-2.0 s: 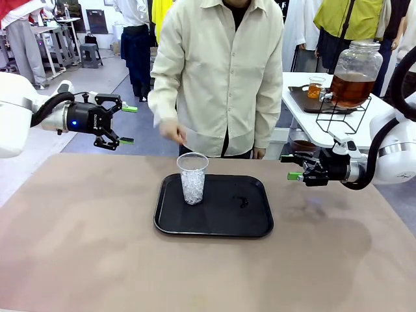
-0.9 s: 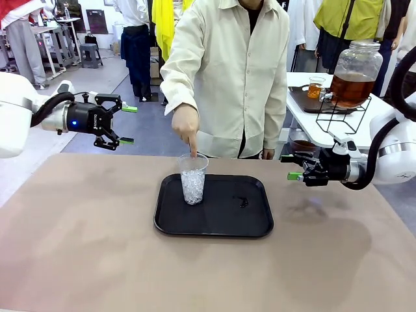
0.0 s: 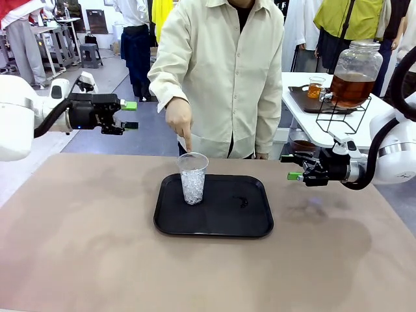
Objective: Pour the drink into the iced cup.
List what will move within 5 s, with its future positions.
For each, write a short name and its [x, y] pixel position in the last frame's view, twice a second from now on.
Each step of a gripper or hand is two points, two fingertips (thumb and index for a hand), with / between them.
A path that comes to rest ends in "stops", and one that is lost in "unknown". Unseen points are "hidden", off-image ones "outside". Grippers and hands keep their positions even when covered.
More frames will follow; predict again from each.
hand on the left: [188, 132]/[189, 151] [187, 134]/[188, 154] [186, 135]/[186, 154] [186, 135]/[187, 154] [187, 136]/[189, 154] [188, 136]/[190, 154] [189, 138]/[191, 156] [190, 140]/[192, 159] [189, 141]/[191, 159] [172, 129]/[174, 136] [167, 130]/[164, 136]
hand on the right: [257, 160]/[261, 164] [252, 161]/[256, 165] stops
robot's left gripper: [137, 108]/[138, 125] [137, 112]/[139, 127] [138, 121]/[141, 125] [141, 148]/[145, 137] [143, 154]/[145, 140] [143, 156]/[146, 141] [154, 171]/[156, 154] [164, 181]/[166, 164] [172, 186]/[174, 169] [178, 186]/[180, 170] [183, 186]/[185, 169]

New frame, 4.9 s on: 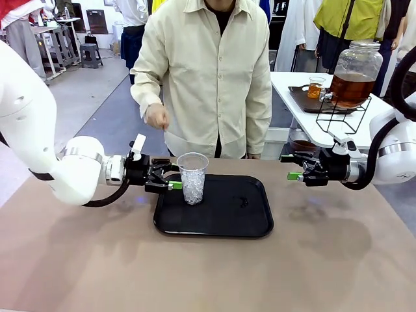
clear plastic cup with ice: [193, 178] [193, 178] [193, 178] [194, 178] [196, 177] [200, 154] [204, 118] stops
hand on the left: [167, 124]/[164, 129] [167, 155]/[163, 161] [168, 155]/[164, 162] [168, 155]/[164, 162] [168, 155]/[164, 162] [170, 155]/[166, 162] [176, 154]/[172, 162] [186, 150]/[182, 157] [203, 126]/[198, 127] [224, 81]/[205, 67] [224, 87]/[200, 80]
hand on the right: [250, 160]/[254, 164] [248, 161]/[252, 165] [249, 161]/[253, 165] [248, 161]/[252, 165] [248, 161]/[252, 165] [250, 160]/[254, 165] [254, 159]/[258, 163] [258, 158]/[262, 162] [261, 158]/[265, 162] [265, 158]/[269, 162] [265, 158]/[269, 162]
robot's left gripper: [182, 186]/[183, 169] [187, 186]/[189, 169] [192, 186]/[193, 169] [195, 186]/[196, 170] [199, 183]/[199, 173] [203, 159]/[203, 148] [208, 120]/[207, 111] stops

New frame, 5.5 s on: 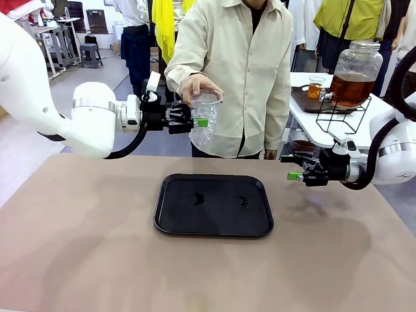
clear plastic cup with ice: [205, 118] [205, 118] [205, 118] [201, 118] [197, 119] [194, 121] [194, 125] [210, 130] [260, 120] [289, 112] [302, 111]
hand on the left: [223, 94]/[196, 93] [224, 94]/[196, 93] [223, 94]/[196, 93] [218, 96]/[193, 94] [213, 97]/[189, 95] [210, 99]/[186, 96] [210, 103]/[187, 101] [223, 109]/[203, 113] [274, 102]/[266, 111] [305, 90]/[305, 97] [317, 88]/[320, 90]
hand on the right: [266, 157]/[270, 161] [267, 158]/[271, 162] [266, 157]/[270, 161] [266, 158]/[270, 161] [266, 158]/[270, 162] [266, 158]/[270, 162] [264, 157]/[268, 161] [258, 155]/[261, 159] outside [292, 108]/[297, 102] [298, 108]/[303, 101]
robot's left gripper: [207, 123]/[206, 113] [207, 123]/[206, 113] [207, 123]/[206, 113] [194, 130]/[194, 117] [163, 149]/[165, 135] [136, 160]/[139, 144] stops

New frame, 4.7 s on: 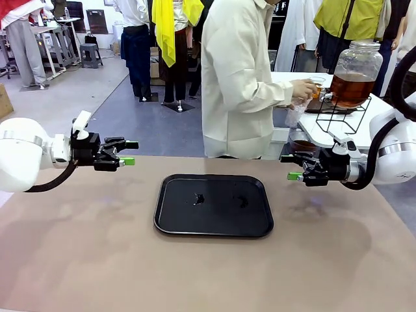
clear plastic cup with ice: [296, 111] [305, 111] [313, 111] stops
hand on the left: [314, 86]/[317, 92] [319, 89]/[323, 89] [324, 91]/[328, 86] [327, 92]/[332, 88] [331, 93]/[336, 88] stops
hand on the right: [292, 108]/[297, 102] [302, 108]/[306, 101] [309, 108]/[314, 100] stops

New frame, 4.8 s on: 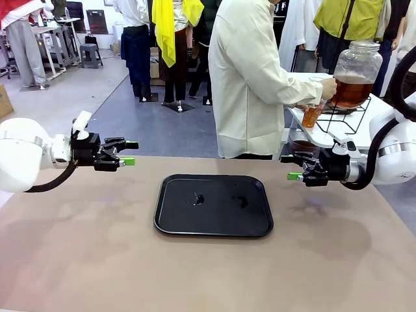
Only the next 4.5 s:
clear plastic cup with ice: [313, 111] [313, 111] [313, 111] [301, 113] [296, 99] [316, 82] [323, 94] stops
hand on the left: [332, 94]/[337, 90] [330, 93]/[335, 90] [324, 92]/[328, 89] [326, 99]/[332, 93] [309, 125]/[310, 128] [286, 151]/[284, 159] [268, 160]/[263, 167] outside outside outside
hand on the right: [308, 109]/[315, 100] [308, 108]/[315, 100] [309, 109]/[315, 100] outside [297, 85]/[304, 80] [317, 83]/[323, 77] [323, 91]/[328, 85] [318, 94]/[320, 81] [280, 120]/[281, 116] outside

